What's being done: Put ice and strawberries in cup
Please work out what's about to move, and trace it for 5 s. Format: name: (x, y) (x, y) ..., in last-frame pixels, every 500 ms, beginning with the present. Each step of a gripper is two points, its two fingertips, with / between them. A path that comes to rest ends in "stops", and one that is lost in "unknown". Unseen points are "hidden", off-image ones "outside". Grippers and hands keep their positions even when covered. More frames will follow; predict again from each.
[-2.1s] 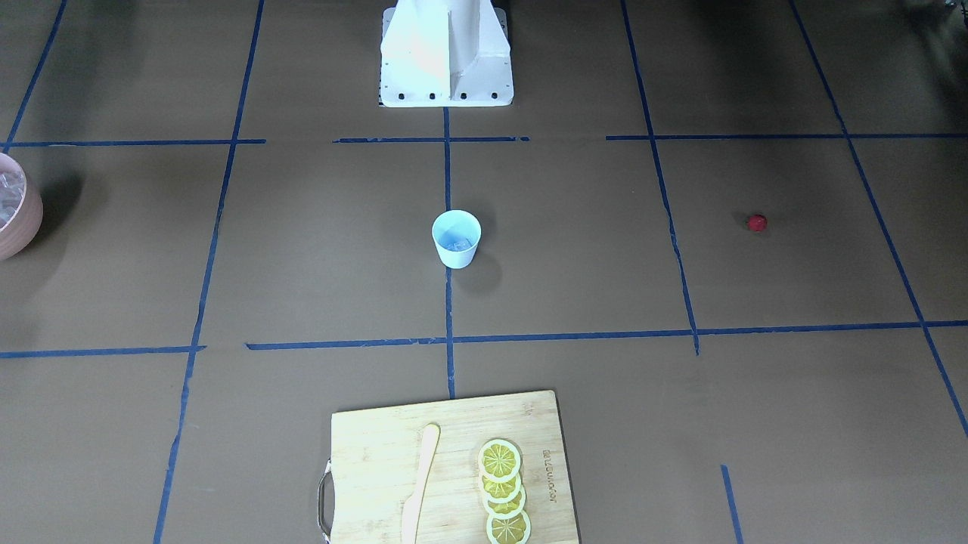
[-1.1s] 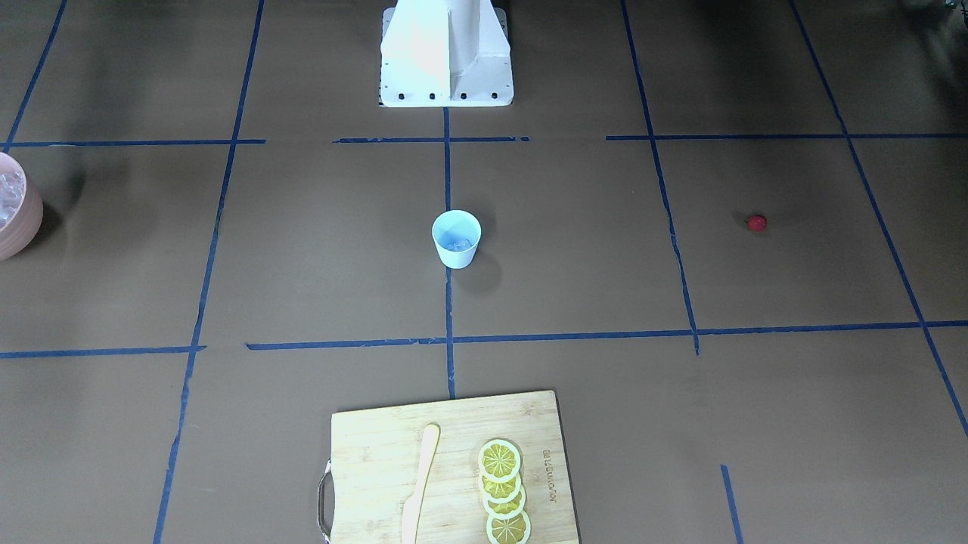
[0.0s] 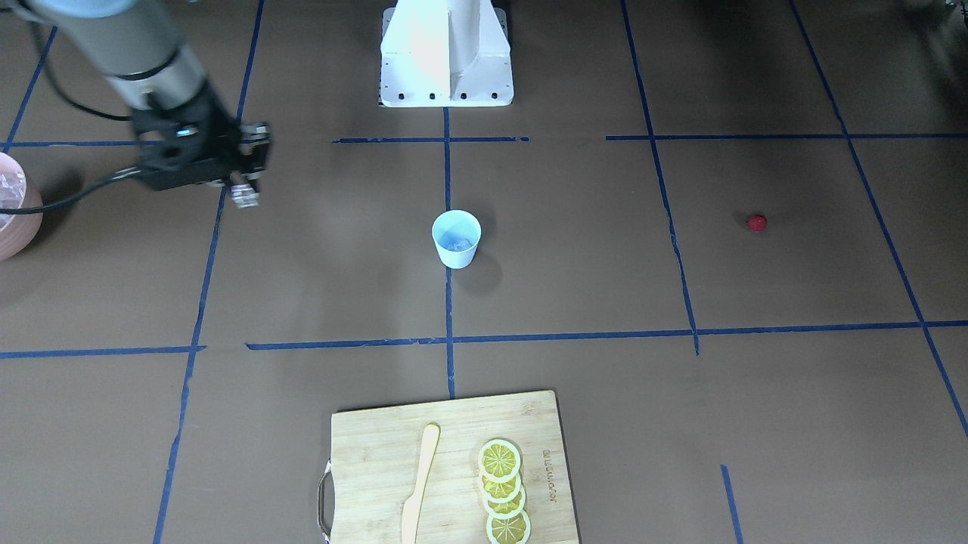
clear ice cube: (244, 195) (376, 200) (436, 211) (452, 224) (457, 229) (457, 232) (458, 238) (458, 245) stops
robot's left gripper: outside outside outside outside outside outside outside (939, 191)/(884, 191) (846, 208)/(795, 212) (798, 230)/(752, 234) (784, 232)/(739, 236)
robot's right gripper: (278, 183)/(263, 186) (406, 184)/(391, 186) (457, 217)/(444, 218) (460, 216)/(448, 217) (461, 215)/(448, 217) (474, 212)/(434, 217) (482, 205)/(427, 212) (436, 197)/(375, 206) (302, 207)/(233, 221) (175, 221)/(100, 239) (103, 222)/(25, 241)

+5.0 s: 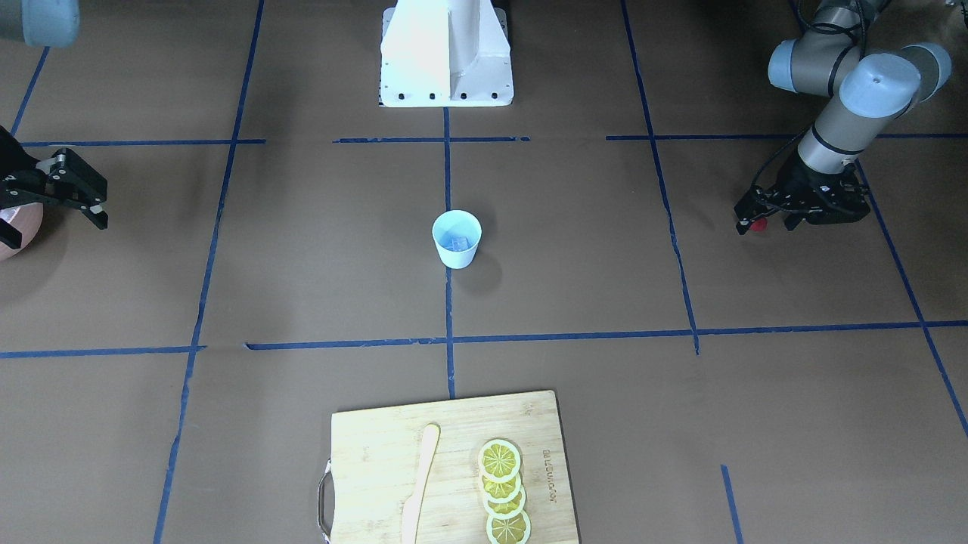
red strawberry: (756, 222) (756, 222) (756, 222) (756, 222) (757, 222) (759, 222) (760, 222) (715, 213) (645, 199) (574, 185) hidden
robot's left gripper: (784, 232)/(739, 237) (778, 230)/(734, 234) (774, 227)/(733, 231) (769, 226)/(736, 229) (768, 226)/(736, 228) (767, 227)/(736, 229) (763, 228)/(743, 229) (759, 219)/(744, 221) (713, 206)/(695, 208) (599, 188)/(579, 192) (503, 209)/(483, 212)
robot's right gripper: (104, 223)/(26, 241) (95, 221)/(17, 239) (96, 221)/(18, 239) (97, 220)/(19, 238) (95, 218)/(18, 236) (95, 216)/(19, 234) (96, 215)/(19, 233) (94, 214)/(18, 232) (39, 216)/outside outside outside

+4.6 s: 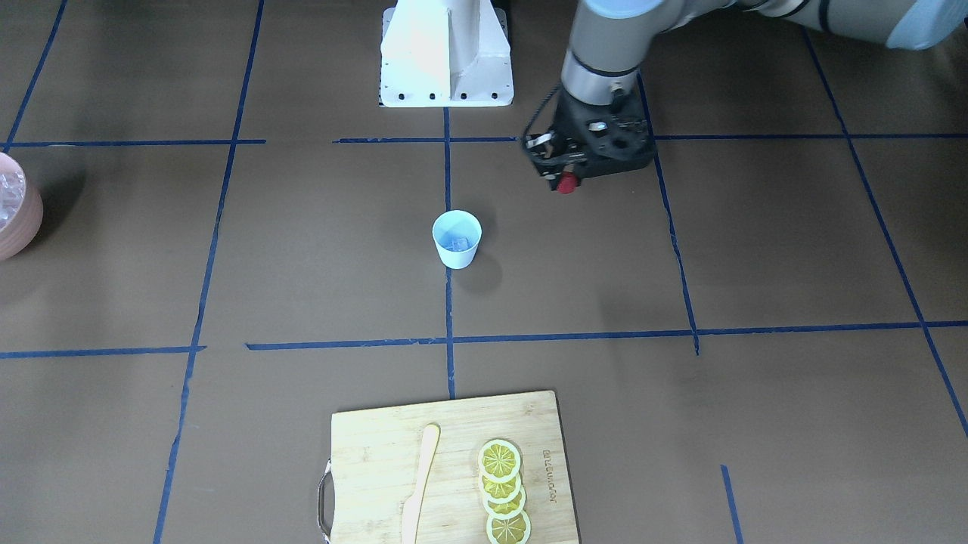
red strawberry: (566, 183) hidden hidden hidden hidden (458, 237) stops
robot's left gripper: (585, 189)/(565, 193) (497, 212)/(476, 215) (472, 227)/(452, 230) (463, 233)/(444, 235) (476, 228)/(431, 233) (512, 229)/(453, 232) (657, 232)/(594, 228) (829, 246)/(756, 236) outside/(915, 245) outside outside

